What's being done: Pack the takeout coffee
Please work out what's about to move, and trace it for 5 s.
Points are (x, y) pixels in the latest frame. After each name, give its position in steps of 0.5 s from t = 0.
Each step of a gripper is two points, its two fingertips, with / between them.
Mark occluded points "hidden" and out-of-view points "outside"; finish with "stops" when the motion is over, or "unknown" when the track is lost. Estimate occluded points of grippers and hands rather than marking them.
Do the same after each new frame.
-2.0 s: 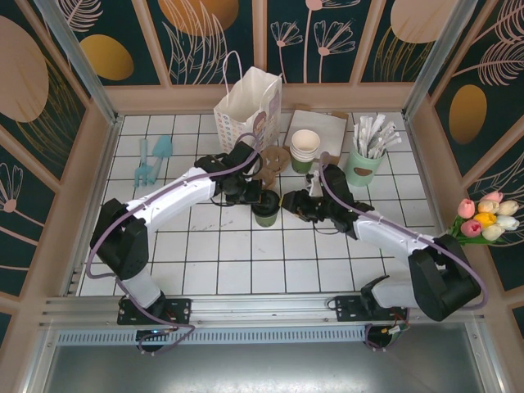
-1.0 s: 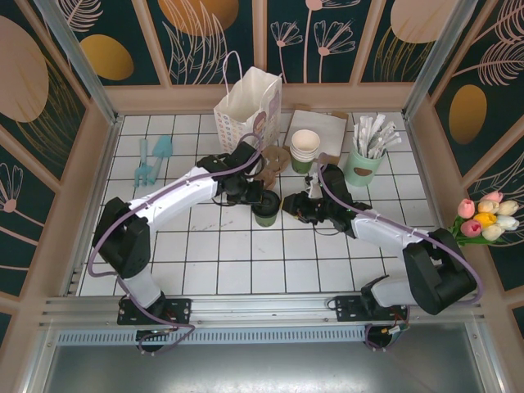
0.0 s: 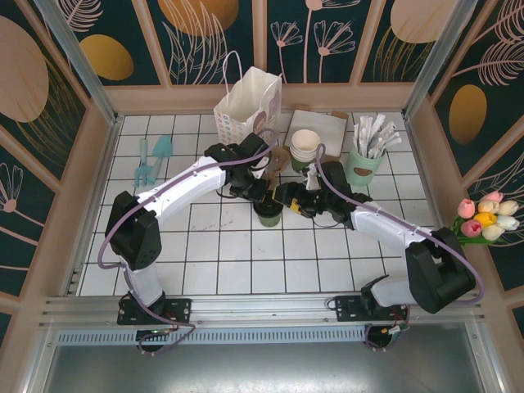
robot's right gripper: (273, 196)/(287, 205) (276, 195)/(292, 206) (277, 201)/(293, 213) (271, 195)/(285, 207) (267, 195)/(282, 207) (268, 191)/(287, 200) (276, 210)/(293, 209) (272, 213)/(289, 207) (274, 216)/(293, 211) (272, 209)/(291, 204) (272, 204)/(289, 202)

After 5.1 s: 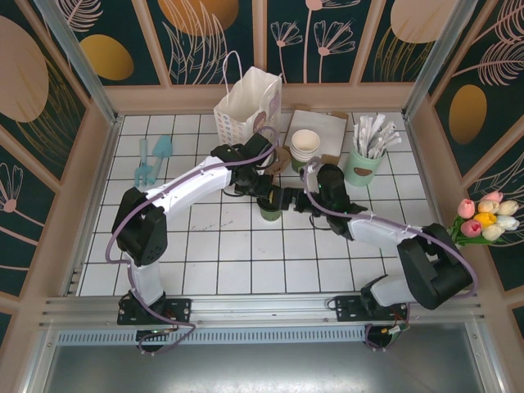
robot's left gripper: (262, 193)/(262, 193) (262, 193)/(263, 193) (262, 193)/(267, 194) (251, 181)/(261, 181) (223, 195)/(242, 187) (223, 201)/(247, 189) (226, 204)/(249, 192) (229, 206)/(252, 194) stops
robot's right gripper: (271, 195)/(288, 196) (274, 195)/(288, 199) (273, 193)/(286, 196) (271, 194)/(286, 197) (272, 193)/(292, 196) (265, 189)/(289, 188) (264, 195)/(289, 192) stops

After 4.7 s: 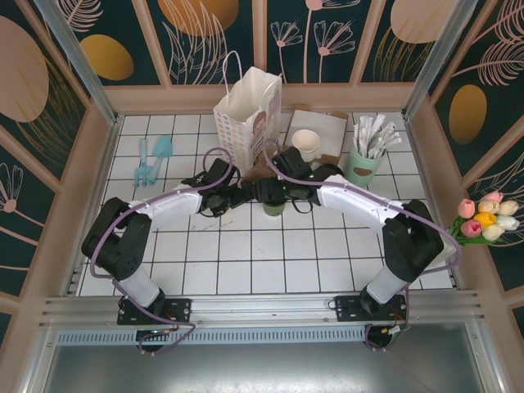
green coffee cup with black lid: (273, 198) (275, 198) (283, 193) (308, 180) (322, 171) (326, 168) stops
mint holder with wrapped straws: (367, 153) (367, 153) (367, 153) (368, 152) (377, 150) (382, 149) stops
robot's left gripper: (228, 207)/(252, 195) (227, 212)/(250, 200) (222, 208)/(246, 196) (222, 206)/(246, 193) (221, 205)/(245, 193) (221, 205)/(245, 193) (221, 205)/(245, 193) (221, 195)/(244, 182) (214, 124)/(236, 106) (229, 123)/(248, 105) (229, 127)/(229, 127)
robot's right gripper: (261, 192)/(288, 188) (261, 198)/(288, 193) (271, 192)/(296, 190) (298, 177)/(322, 179) (314, 166)/(338, 170) (315, 161)/(340, 166) (315, 162)/(341, 166) (318, 153)/(346, 157) (300, 147)/(330, 149) (293, 151)/(321, 155) (289, 154)/(317, 156)

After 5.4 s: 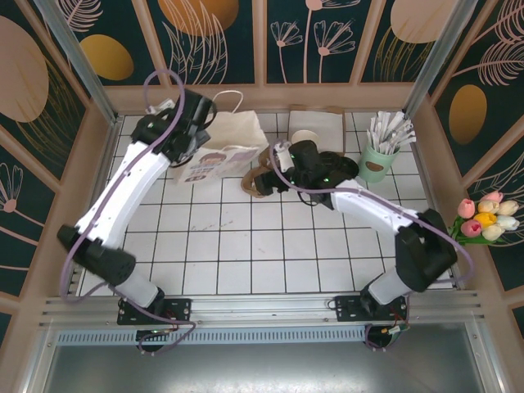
white printed paper bag: (220, 147) (185, 170) (191, 170) (206, 175) (221, 181) (231, 198) (240, 204) (245, 214) stops
brown pulp cup carrier: (266, 171) (266, 171) (264, 170) (277, 188) (289, 207) (306, 210) (309, 206) stops
robot's left gripper: (187, 140)/(187, 139) (145, 176)/(145, 176) (158, 174)/(159, 174) (171, 181)/(172, 181) (190, 180)/(190, 180) (206, 172)/(206, 171) (199, 188)/(211, 175) (182, 158)/(210, 159) (202, 165)/(224, 183) (206, 159)/(223, 185) (224, 175)/(231, 187)
robot's right gripper: (258, 180)/(281, 169) (259, 175)/(276, 164) (260, 172)/(271, 162) (262, 177)/(266, 173) (285, 207)/(290, 205) (305, 209)/(312, 208) (305, 210)/(316, 209) (303, 207)/(316, 206) (302, 205)/(319, 205) (299, 204)/(326, 203) (302, 205)/(324, 206)

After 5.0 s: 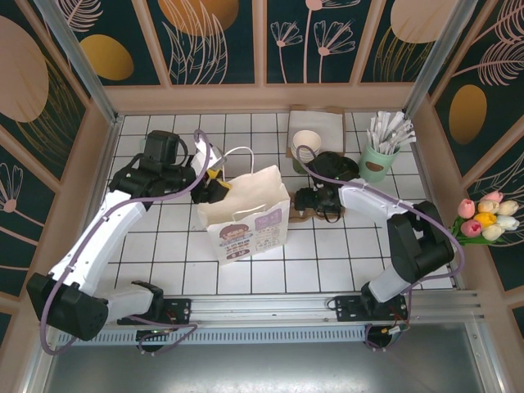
white printed paper bag: (245, 214) (244, 211) (247, 206) (248, 206) (252, 207) (255, 208) (255, 203) (254, 199) (253, 199) (251, 198) (249, 196)
brown pulp cup carrier: (311, 205) (311, 205) (318, 199) (333, 183) (296, 172) (260, 161) (262, 178) (261, 188) (255, 186) (250, 184) (246, 184)
robot's left gripper: (224, 174)/(231, 188) (224, 180)/(224, 181) (225, 177)/(225, 177) (225, 178)/(225, 178) (233, 177)/(233, 177) (235, 174)/(235, 175) (234, 169)/(234, 170) (235, 166)/(235, 166) (228, 157)/(236, 166) (217, 151)/(232, 163) (225, 159)/(227, 161)
robot's right gripper: (302, 205)/(325, 206) (303, 211)/(319, 212) (311, 205)/(317, 206) (336, 173)/(342, 174) (282, 141)/(286, 141) (257, 163)/(259, 162) (260, 182)/(262, 182) (259, 194)/(263, 193) (257, 190)/(262, 189) (256, 188)/(260, 187) (247, 186)/(251, 186)

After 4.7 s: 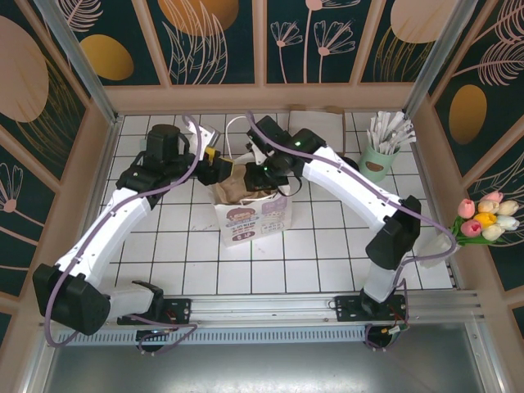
white printed paper bag: (251, 197) (248, 196) (246, 195) (246, 195) (245, 195) (247, 195) (249, 193) (251, 189) stops
robot's left gripper: (220, 154)/(233, 163) (227, 158)/(227, 158) (227, 158)/(227, 158) (225, 157)/(225, 157) (223, 158)/(223, 158) (222, 156)/(222, 156) (222, 152)/(222, 152) (222, 151)/(226, 153) (223, 161)/(236, 186) (246, 189)/(254, 213) (251, 203)/(254, 220)
robot's right gripper: (251, 188)/(255, 187) (244, 183)/(248, 182) (240, 190)/(245, 189) (243, 197)/(248, 196) (242, 196)/(246, 195) (242, 199)/(246, 198) (247, 199)/(251, 198) (250, 201)/(253, 200) (249, 198)/(252, 197) stops

